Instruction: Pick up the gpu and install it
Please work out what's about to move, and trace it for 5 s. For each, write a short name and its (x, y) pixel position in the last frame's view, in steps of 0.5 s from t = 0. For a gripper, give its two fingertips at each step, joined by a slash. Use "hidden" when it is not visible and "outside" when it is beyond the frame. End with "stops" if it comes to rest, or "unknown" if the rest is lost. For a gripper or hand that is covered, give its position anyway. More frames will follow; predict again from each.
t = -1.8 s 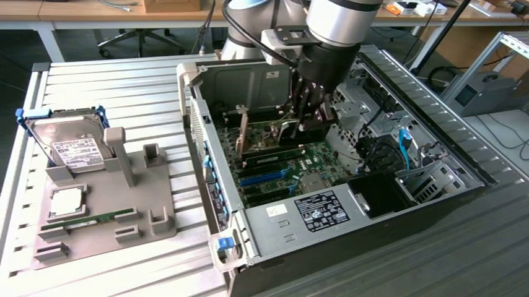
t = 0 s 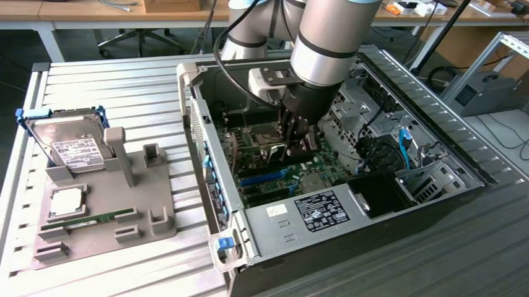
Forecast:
graphics card with metal bracket: (273, 154) (271, 156) (269, 157) (268, 159) (267, 160) stops
gripper: (284, 148)/(287, 156) (283, 149)/(286, 156) (281, 152)/(284, 159) (279, 154)/(282, 162) (278, 154)/(281, 162) (278, 155)/(281, 163) (277, 156)/(280, 163) stops

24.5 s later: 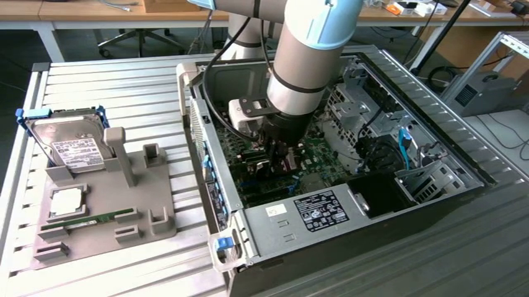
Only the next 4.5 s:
gripper: (267, 164)/(270, 172) (267, 164)/(270, 172) (267, 164)/(270, 172) (267, 164)/(270, 172) (267, 164)/(270, 172) (267, 164)/(270, 172) (266, 163)/(270, 173) (266, 161)/(271, 174) (266, 158)/(272, 172) (267, 152)/(273, 166)

